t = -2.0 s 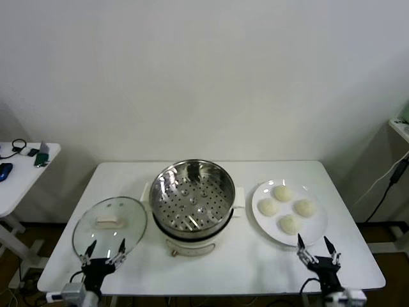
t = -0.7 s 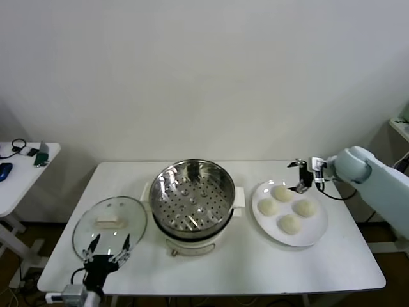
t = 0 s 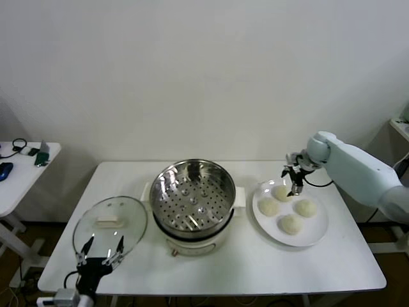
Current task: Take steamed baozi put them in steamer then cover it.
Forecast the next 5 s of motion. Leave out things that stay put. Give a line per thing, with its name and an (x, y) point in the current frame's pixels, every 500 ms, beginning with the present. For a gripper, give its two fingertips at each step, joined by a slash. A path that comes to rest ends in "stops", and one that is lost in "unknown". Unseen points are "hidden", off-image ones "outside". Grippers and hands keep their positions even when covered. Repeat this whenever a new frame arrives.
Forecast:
white baozi: (282, 193) (282, 193) (281, 193) (281, 193) (264, 169) (248, 145) (232, 151) (216, 165) (201, 179) (197, 182) (197, 182)
robot's right gripper: (284, 179)/(290, 198) (282, 181)/(286, 199) (281, 183)/(286, 201) (281, 185)/(285, 200) (278, 170)/(283, 185) (234, 134)/(248, 148) (195, 161)/(216, 168) (191, 176)/(211, 180) (189, 180)/(208, 184) (186, 178)/(208, 183) (210, 154)/(231, 169)

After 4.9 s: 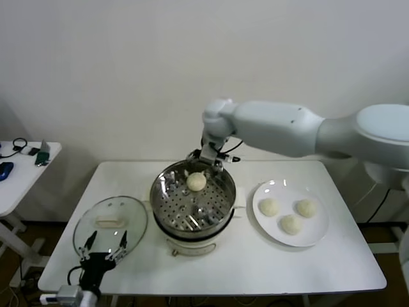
white baozi: (268, 207) (268, 207) (268, 207) (268, 206) (268, 206) (268, 203) (268, 186) (231, 159) (197, 177) (175, 193) (174, 197)
robot's right gripper: (200, 160)/(223, 172) (262, 154)/(274, 176) (279, 178)/(285, 199) (274, 192)/(278, 212) (270, 198)/(273, 216) (269, 197)/(271, 213) (265, 169)/(269, 186) (220, 152)/(225, 173) (184, 173)/(190, 193) (174, 184)/(180, 203) (174, 178)/(182, 200)

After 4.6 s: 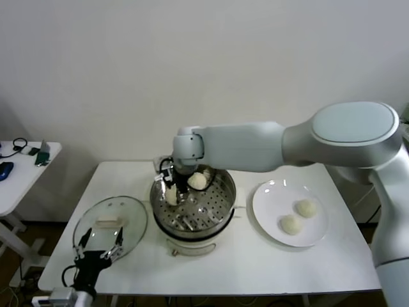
white baozi: (291, 224) (291, 224) (291, 224) (291, 224) (291, 224) (291, 224) (282, 215) (260, 191) (238, 168) (221, 172) (208, 194)
robot's right gripper: (173, 185)/(179, 204) (179, 173)/(188, 195) (250, 158)/(260, 180) (295, 190)/(306, 212) (297, 206)/(306, 228) (293, 211)/(300, 233) (289, 214)/(295, 233) (286, 199)/(294, 215) (242, 148)/(257, 162) (197, 187)/(219, 193) (189, 215)/(210, 217)

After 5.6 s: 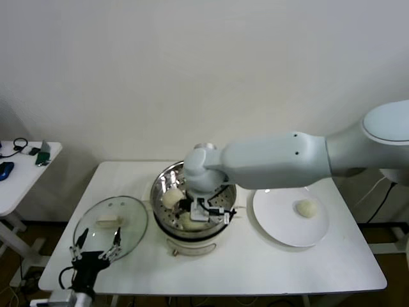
white baozi: (306, 208) (306, 208) (306, 208) (306, 208) (306, 208) (306, 208) (306, 204) (282, 199) (252, 194) (223, 189) (216, 192)
robot's right gripper: (179, 217)/(206, 219) (217, 176)/(241, 191) (290, 166)/(303, 188) (310, 182)/(320, 203) (308, 193)/(317, 213) (305, 198)/(313, 217) (306, 196)/(311, 212) (288, 164)/(293, 181) (238, 154)/(245, 174) (218, 177)/(226, 197) (216, 187)/(223, 206)

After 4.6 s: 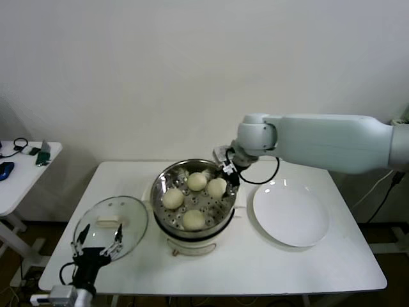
white baozi: (217, 188) (216, 193) (215, 197) stops
robot's left gripper: (89, 224)/(120, 224) (87, 224)/(119, 224) (88, 222)/(119, 221) (91, 218)/(122, 218) (95, 213)/(126, 215) (92, 210)/(124, 213) (78, 208)/(110, 215) (70, 206)/(93, 218) (92, 216)/(101, 228) (99, 215)/(105, 228) (104, 207)/(109, 221)
robot's right gripper: (216, 179)/(224, 198) (215, 187)/(222, 206) (213, 165)/(219, 188) (197, 96)/(187, 119) (245, 82)/(224, 98) (293, 118)/(268, 126) (325, 185)/(298, 189) (331, 226)/(303, 227) (325, 242)/(298, 243) (325, 247)/(298, 248) (325, 248)/(297, 249)

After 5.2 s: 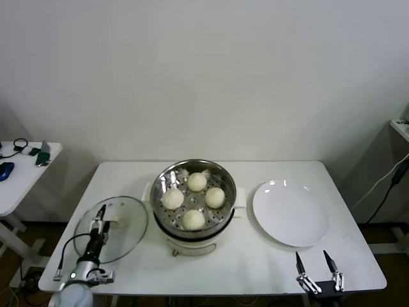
glass lid with white handle: (111, 230) (111, 230) (105, 229) (92, 207) (104, 186) (149, 181) (171, 187) (193, 193) stops
robot's left gripper: (106, 206)/(110, 219) (108, 209)/(110, 216) (106, 211)/(107, 213) (86, 189)/(87, 191) (94, 163)/(95, 165) (148, 157)/(148, 159) (185, 162)/(185, 164) (195, 171)/(195, 172) (194, 173)/(194, 175) (195, 173)/(195, 175) (193, 173)/(193, 181)

